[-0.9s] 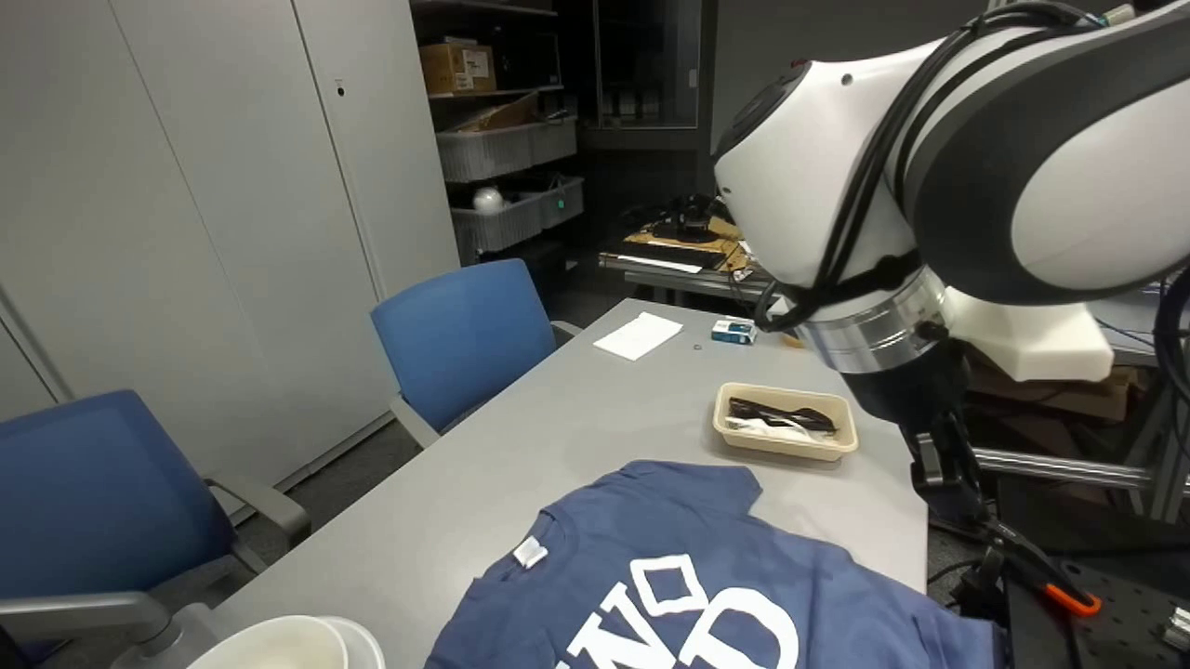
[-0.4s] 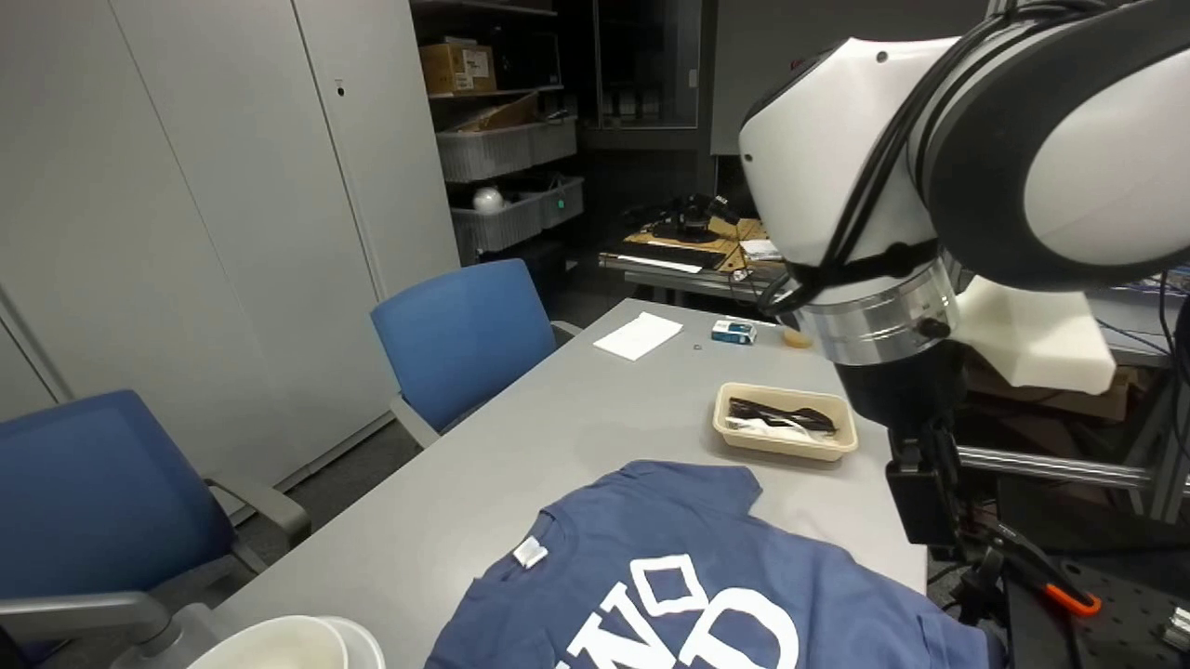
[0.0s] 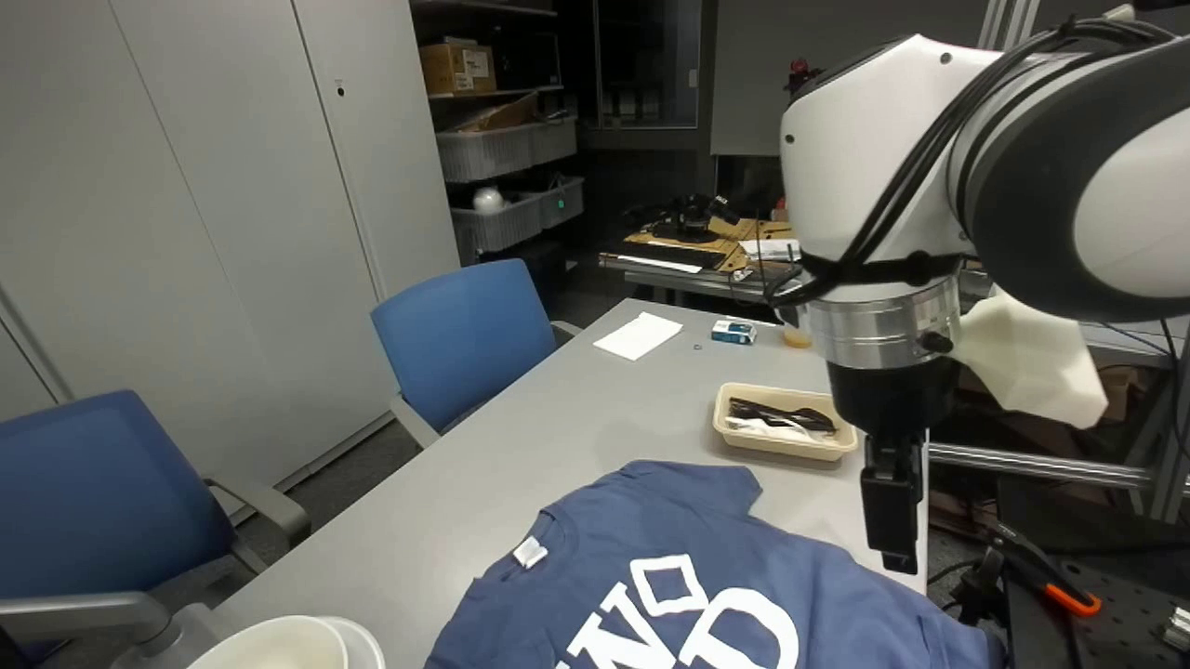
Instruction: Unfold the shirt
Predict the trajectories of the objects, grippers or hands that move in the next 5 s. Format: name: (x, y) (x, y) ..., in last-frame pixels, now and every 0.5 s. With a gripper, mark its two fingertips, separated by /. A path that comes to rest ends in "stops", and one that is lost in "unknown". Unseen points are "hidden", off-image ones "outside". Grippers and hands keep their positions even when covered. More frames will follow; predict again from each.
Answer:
gripper: (906, 479)/(899, 558) (775, 480)/(749, 545) (759, 484)/(731, 549) (736, 509)/(707, 576) (693, 553)/(657, 618) (673, 579)/(634, 641) (649, 575)/(608, 631) (634, 554)/(591, 602) (612, 519)/(569, 559) (608, 520)/(564, 560) (628, 521)/(583, 564)

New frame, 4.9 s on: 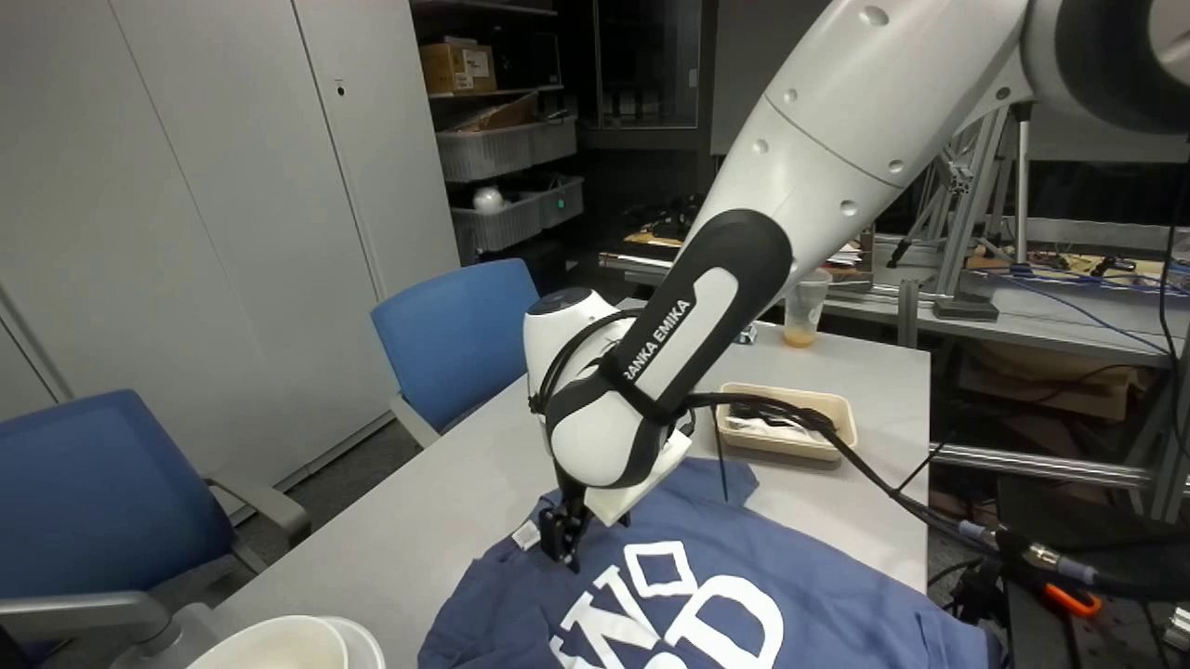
blue T-shirt with white lettering: (694, 598) (694, 598) (691, 598) (671, 593) (648, 587) (634, 584) stops
gripper: (623, 521)/(577, 564) (676, 544)/(633, 592) (687, 558)/(644, 607) (656, 551)/(612, 597) (621, 538)/(575, 581) (586, 508)/(540, 544) (575, 498)/(527, 535) (596, 487)/(544, 530) (649, 482)/(600, 539) (734, 473)/(690, 543) (756, 467)/(713, 538)

